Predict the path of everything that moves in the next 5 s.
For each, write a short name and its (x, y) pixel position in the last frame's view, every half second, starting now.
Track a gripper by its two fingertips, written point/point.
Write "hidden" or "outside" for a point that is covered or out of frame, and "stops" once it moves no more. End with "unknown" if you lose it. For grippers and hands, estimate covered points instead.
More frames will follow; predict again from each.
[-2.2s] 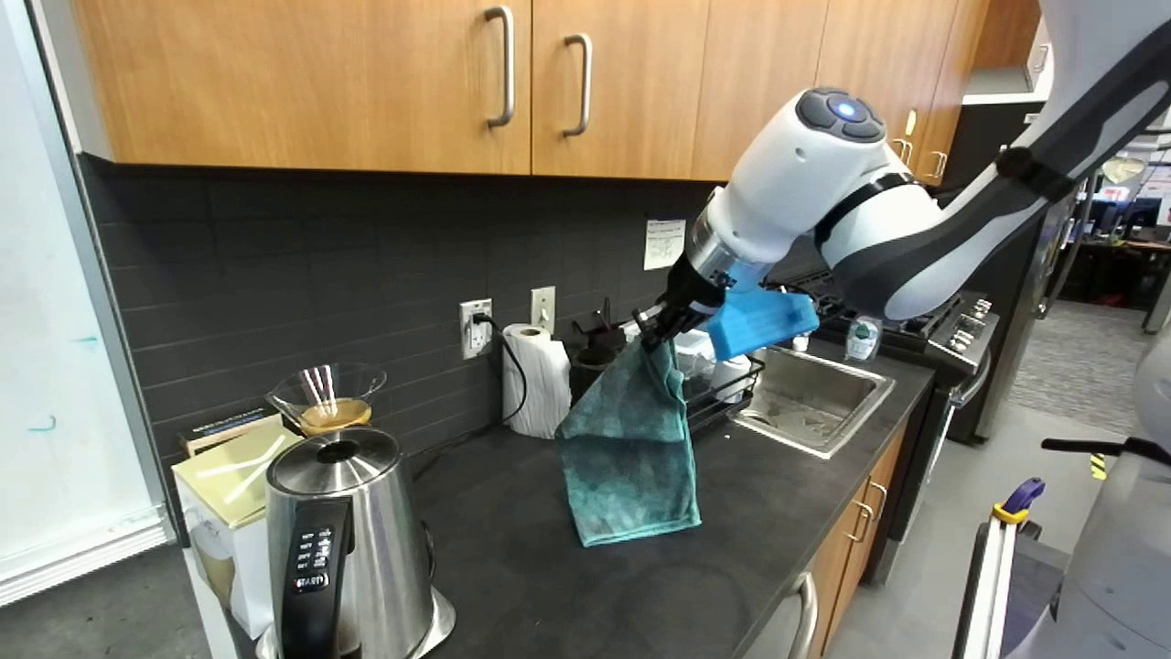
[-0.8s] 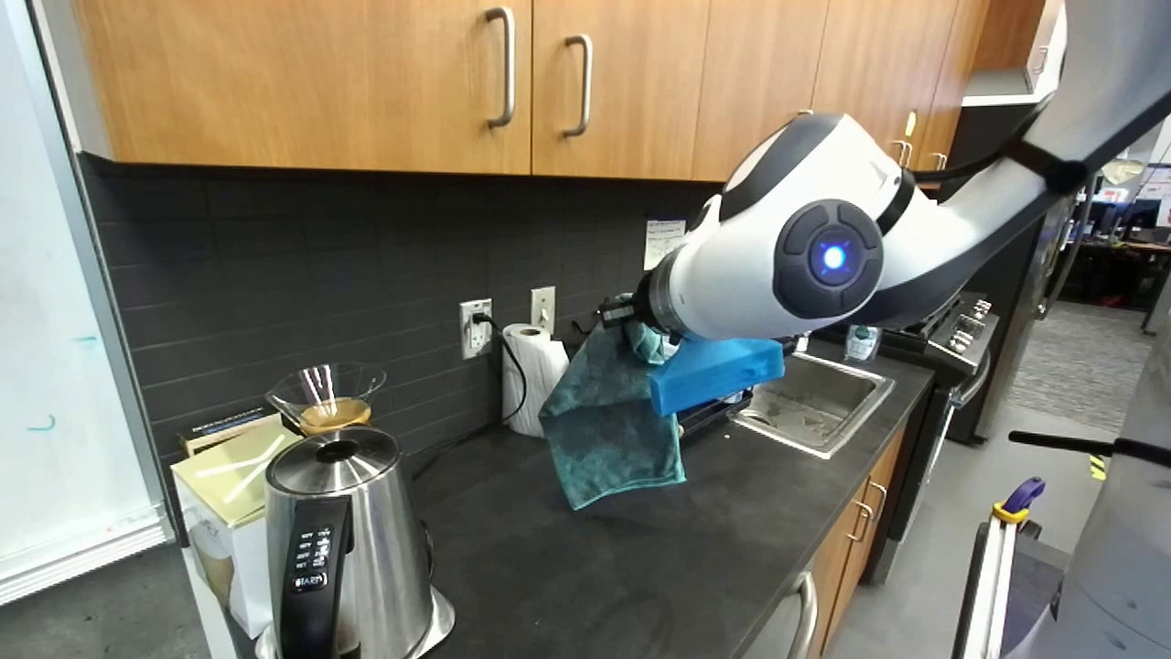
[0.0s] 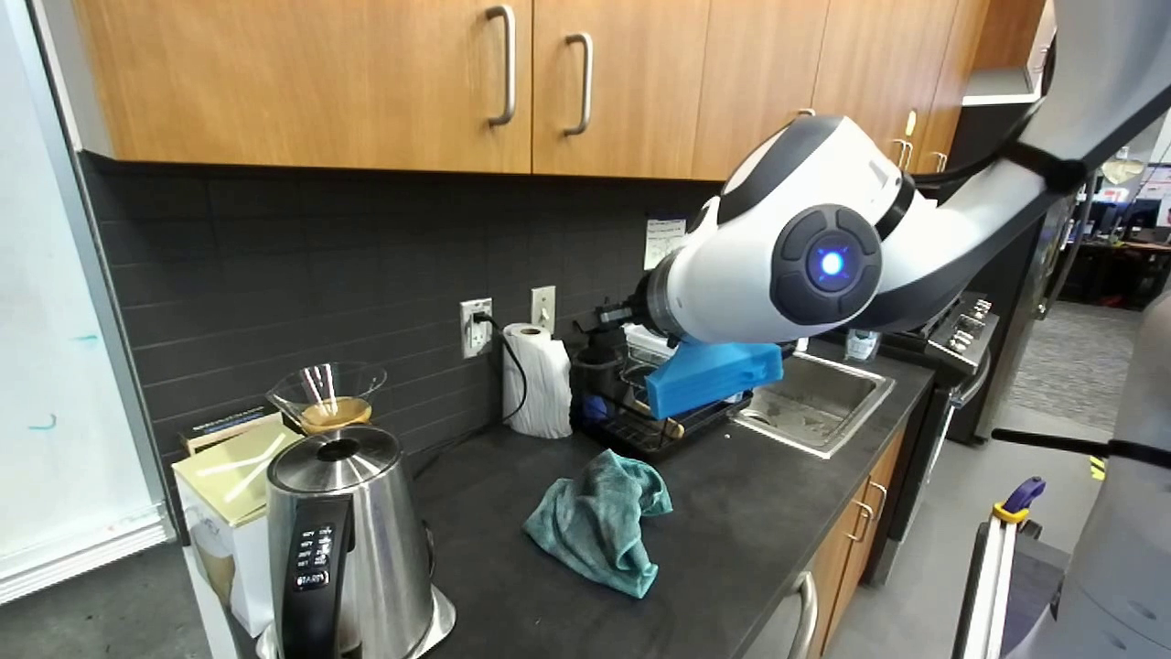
gripper: (630, 310)/(619, 313) (629, 310)/(618, 313) (655, 340)/(622, 354) (673, 374)/(622, 410) (643, 401)/(600, 447) (633, 448)/(600, 496) (664, 462)/(631, 504) (679, 473)/(646, 517) (689, 481)/(656, 525) stops

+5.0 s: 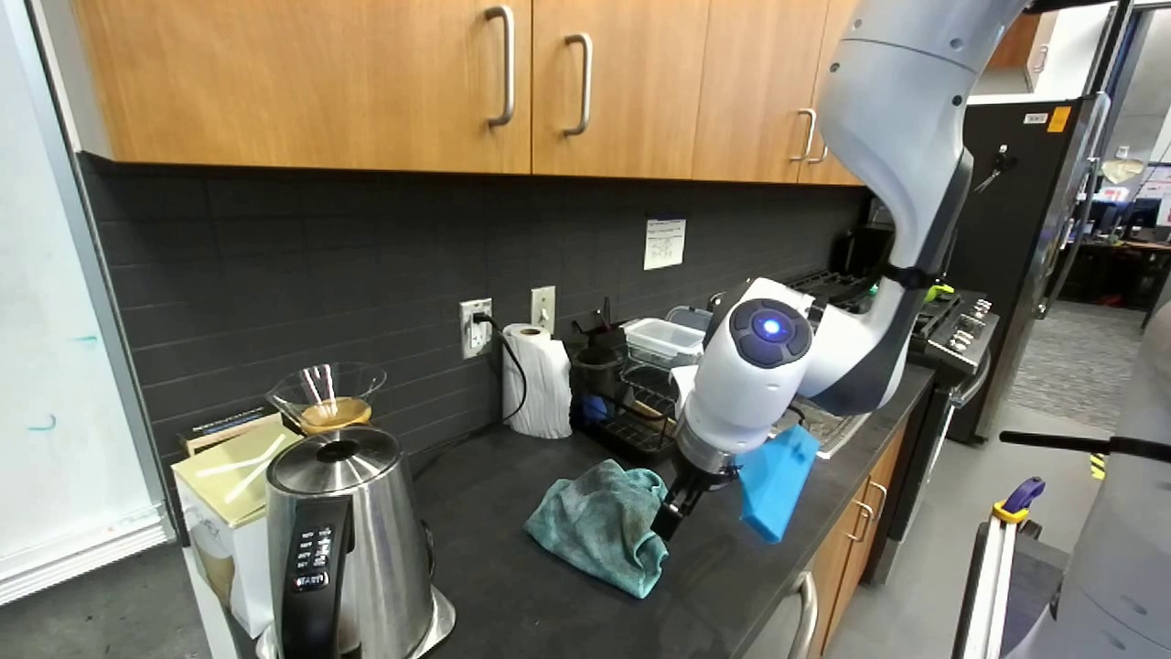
gripper: (692, 481)/(662, 529) (686, 477)/(661, 529) (677, 478)/(657, 534) (677, 489)/(659, 546) (676, 489)/(658, 546) (665, 471)/(641, 523) (665, 465)/(641, 518) (668, 466)/(644, 518) (673, 470)/(649, 522) (671, 468)/(647, 519) (666, 460)/(638, 509)

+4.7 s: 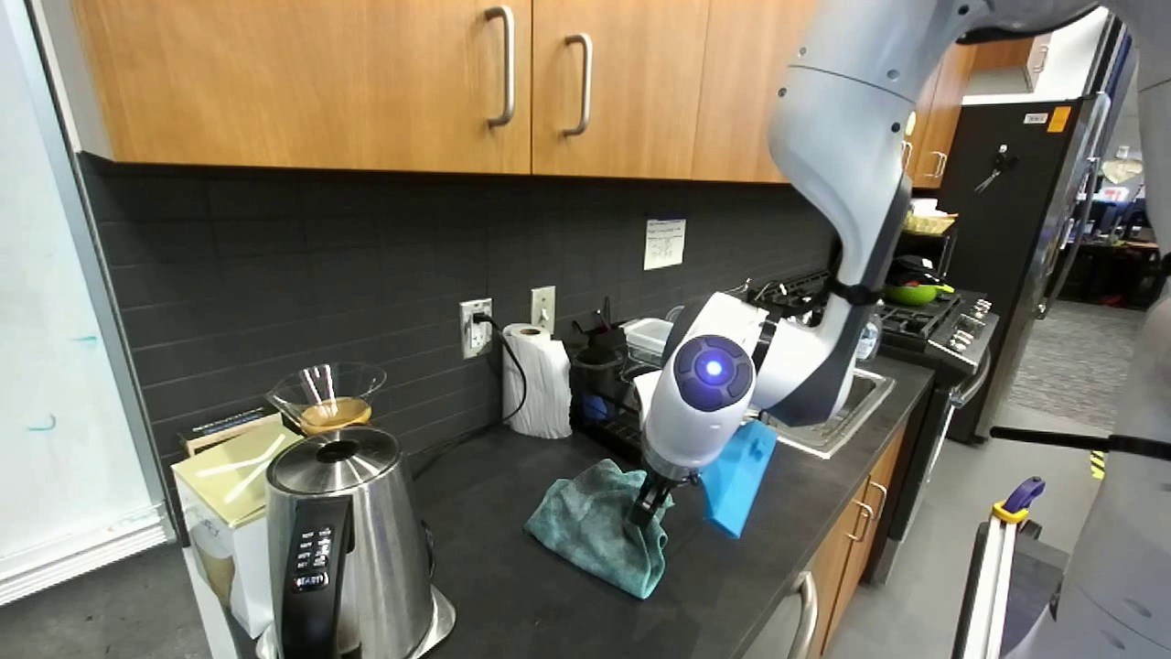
teal towel: (602, 525) (602, 525) (602, 524) (603, 522) (607, 518) (611, 513) (622, 505) (635, 495) (632, 479) (614, 466) (612, 480)
gripper: (668, 462)/(642, 512) (666, 461)/(639, 510) (665, 461)/(638, 510) (666, 461)/(638, 509) (660, 472)/(642, 498) (649, 486)/(648, 486) (649, 467)/(649, 467) (640, 418)/(639, 418) (630, 390)/(629, 390) (608, 357)/(607, 357) (612, 349)/(612, 349)

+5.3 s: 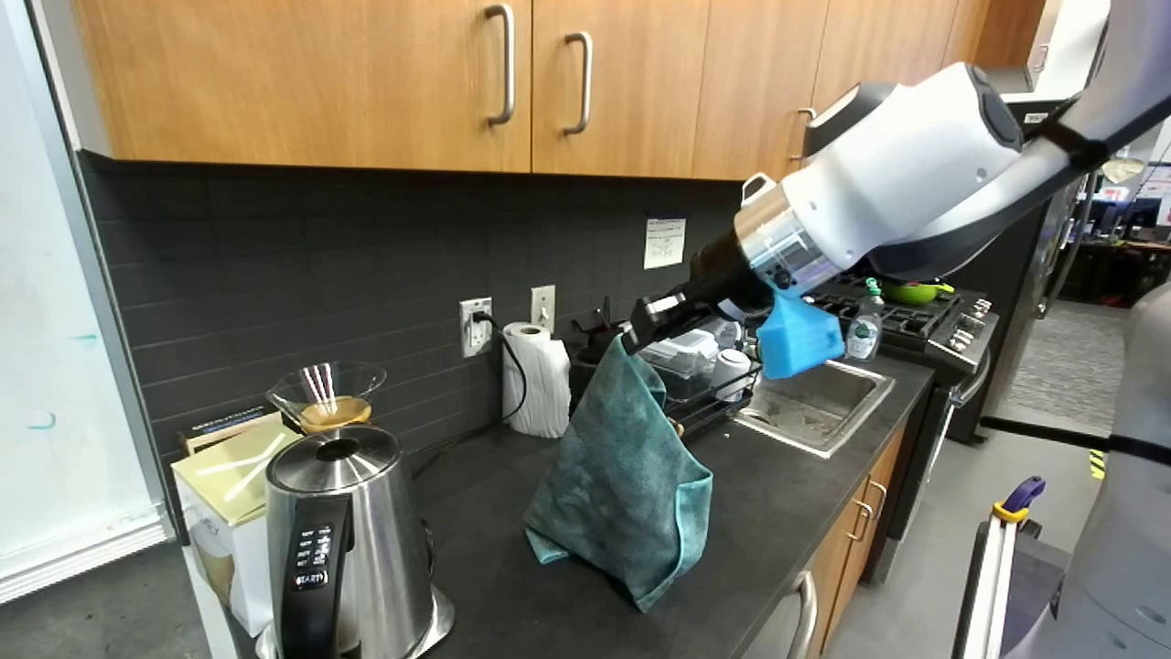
teal towel: (620, 480) (620, 507) (617, 534) (614, 560) (613, 568) (614, 555) (615, 530) (616, 506) (632, 472) (655, 437) (685, 450)
gripper: (621, 348)/(620, 348) (635, 375)/(635, 375) (647, 402)/(646, 402) (664, 448)/(663, 449) (665, 460)/(664, 460) (655, 454)/(655, 454) (640, 426)/(639, 426) (629, 381)/(628, 381) (639, 322)/(638, 323) (681, 266)/(680, 267) (713, 285)/(713, 285)

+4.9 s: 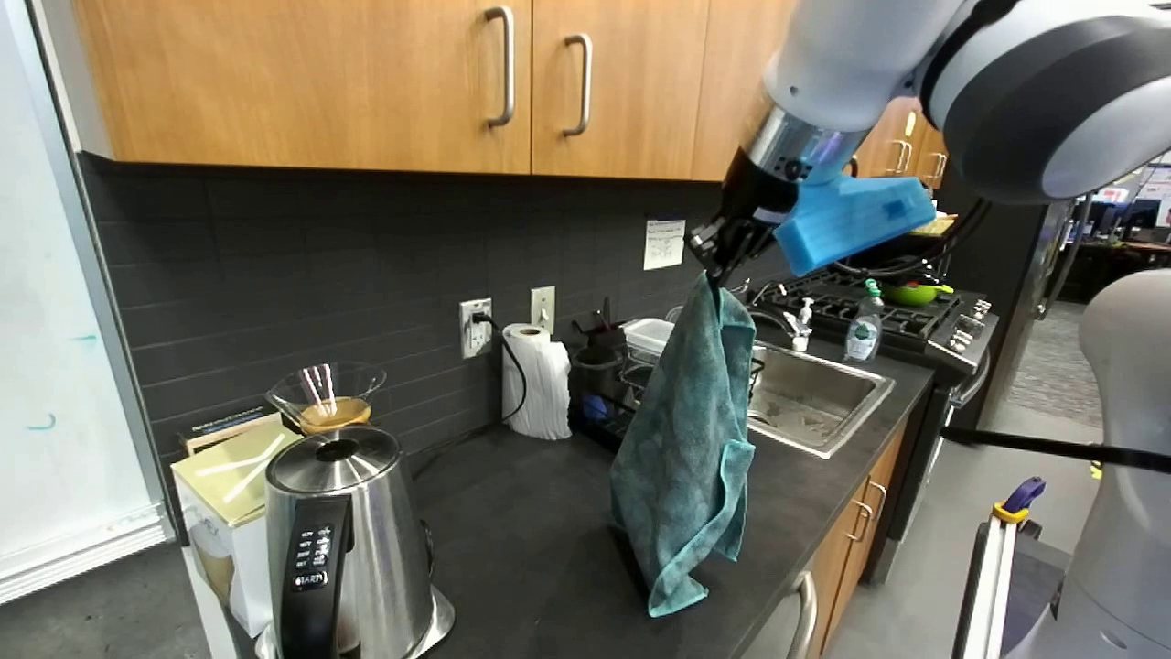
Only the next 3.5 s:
teal towel: (684, 449) (686, 457) (686, 458) (683, 466) (681, 524) (681, 556) stops
gripper: (711, 281)/(711, 282) (718, 300)/(718, 300) (719, 301)/(718, 301) (719, 301)/(718, 301) (733, 293)/(704, 306) (749, 282)/(692, 307) (738, 291)/(680, 317) (738, 290)/(680, 316)

